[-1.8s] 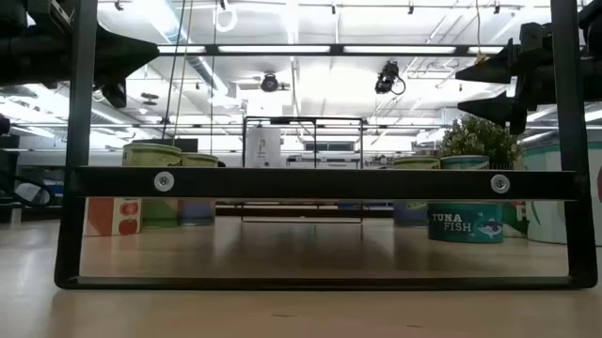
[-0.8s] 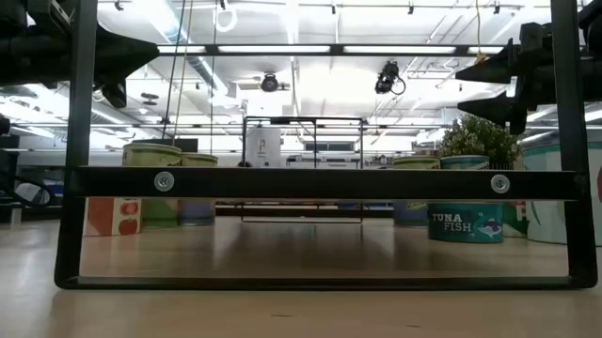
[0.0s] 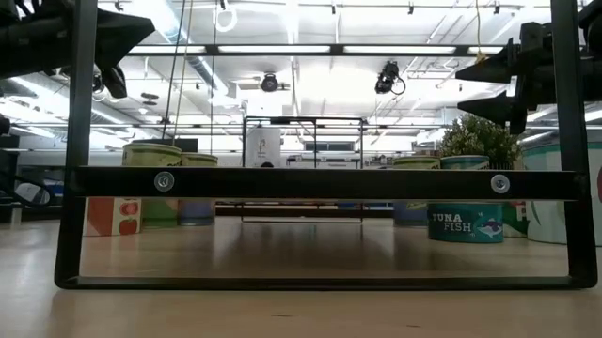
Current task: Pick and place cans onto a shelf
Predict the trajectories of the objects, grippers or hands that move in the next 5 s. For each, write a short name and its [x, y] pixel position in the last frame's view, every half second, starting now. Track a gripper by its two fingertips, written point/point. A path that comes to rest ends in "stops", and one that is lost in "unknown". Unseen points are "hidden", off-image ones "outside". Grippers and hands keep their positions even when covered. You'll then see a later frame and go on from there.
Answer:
green and yellow oranges can: [151, 186] [151, 186] [151, 186] [151, 186] [155, 186] [168, 186] [184, 186] [194, 185] stops
robot's left gripper: [155, 30]/[153, 26] [179, 75]/[179, 68] [174, 112]/[172, 94] [127, 126]/[116, 112] [125, 161]/[109, 161] [158, 168]/[148, 168] [182, 163]/[176, 157] [187, 163]/[180, 155] [186, 163]/[186, 154] [185, 163]/[179, 155] [171, 167]/[171, 156]

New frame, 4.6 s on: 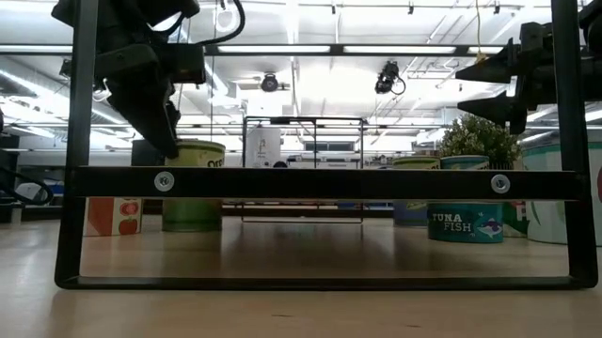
green and yellow oranges can: [193, 186] [193, 186] [193, 186] [193, 186] [191, 184] [245, 144] [298, 117] [338, 141] [344, 146] [351, 151] [356, 155]
robot's left gripper: [180, 165]/[175, 158] [170, 168]/[170, 157] [174, 167]/[170, 160] [197, 171]/[183, 167] [200, 178]/[185, 178] [213, 121]/[209, 110] [293, 122]/[303, 111] [332, 141]/[343, 138] [341, 145]/[350, 142] [337, 142]/[348, 142] [324, 142]/[331, 147]

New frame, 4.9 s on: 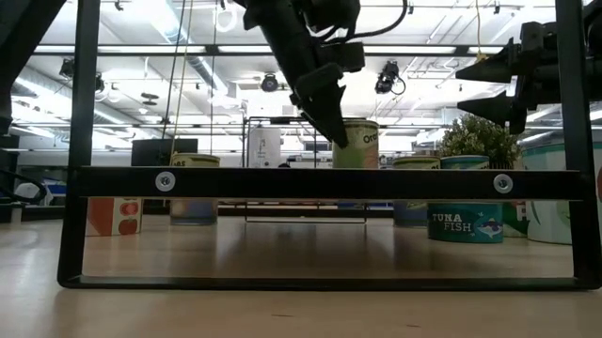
purple and yellow peas can: [195, 190] [195, 190] [195, 190] [195, 190] [195, 190] [199, 190] [200, 185] [207, 160] [256, 129] [269, 138] [282, 148]
robot's left gripper: [333, 143]/[341, 146] [271, 126]/[270, 122] [204, 117]/[207, 108] [145, 167]/[152, 168] [174, 182]/[184, 183] [198, 174]/[208, 173] [204, 169]/[214, 169] [208, 128]/[212, 122] [270, 123]/[271, 112] [293, 135]/[296, 131] [293, 133]/[296, 132]

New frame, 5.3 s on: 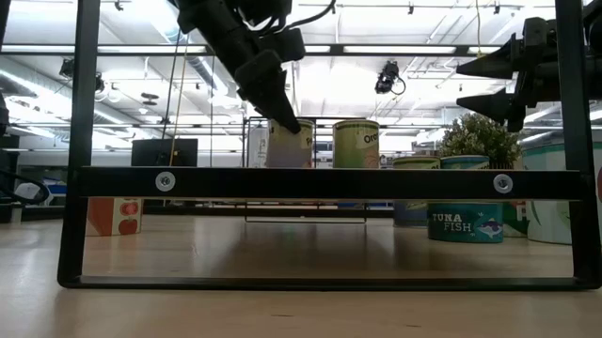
robot's left gripper: [294, 132]/[297, 131] [292, 133]/[296, 131] [292, 133]/[296, 131] [296, 120]/[300, 117] [318, 88]/[320, 81] [341, 90]/[343, 79] [323, 71]/[316, 53] [258, 83]/[249, 66] [234, 84]/[227, 65] [223, 93]/[215, 75] [213, 103]/[204, 86]
robot's right gripper: [454, 73]/[456, 103] [454, 73]/[456, 103] [454, 73]/[456, 103] [454, 73]/[456, 103] [454, 73]/[456, 103] [454, 73]/[456, 103] [455, 69]/[456, 100] [446, 71]/[447, 102] [416, 84]/[418, 110] [387, 104]/[387, 124] [378, 130]/[375, 143]

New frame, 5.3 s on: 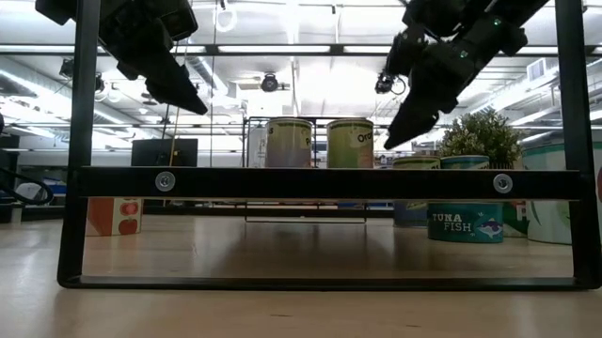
green and yellow oranges can: [350, 154] [335, 155] stops
purple and yellow peas can: [417, 192] [417, 192] [417, 192] [417, 192] [417, 192] [416, 182] [410, 161] [383, 119] [375, 119] [370, 130] [366, 141]
robot's left gripper: [205, 112]/[196, 96] [206, 112]/[197, 95] [191, 114]/[175, 92] [201, 105]/[186, 83] [198, 109]/[183, 88] stops
robot's right gripper: [388, 131]/[384, 147] [365, 138]/[361, 145] [390, 131]/[384, 137] [389, 134]/[386, 137] [393, 166]/[402, 166] [412, 187]/[412, 181] [409, 146]/[400, 147] [381, 84]/[368, 106] [364, 124]/[353, 136] [372, 120]/[359, 128] [377, 96]/[363, 103]

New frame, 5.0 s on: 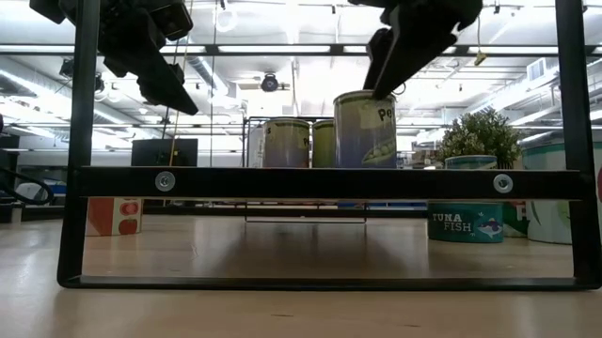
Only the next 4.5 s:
purple and yellow peas can: [366, 141] [362, 142] [358, 144] [354, 145] [352, 147] stops
robot's right gripper: [377, 96]/[363, 103] [392, 125]/[382, 116] [395, 128]/[386, 121] [376, 91]/[371, 77] [358, 114]/[353, 90] [352, 122]/[348, 99] [399, 109]/[394, 97] [436, 154]/[443, 151] [449, 162]/[463, 165] [468, 185]/[484, 183]

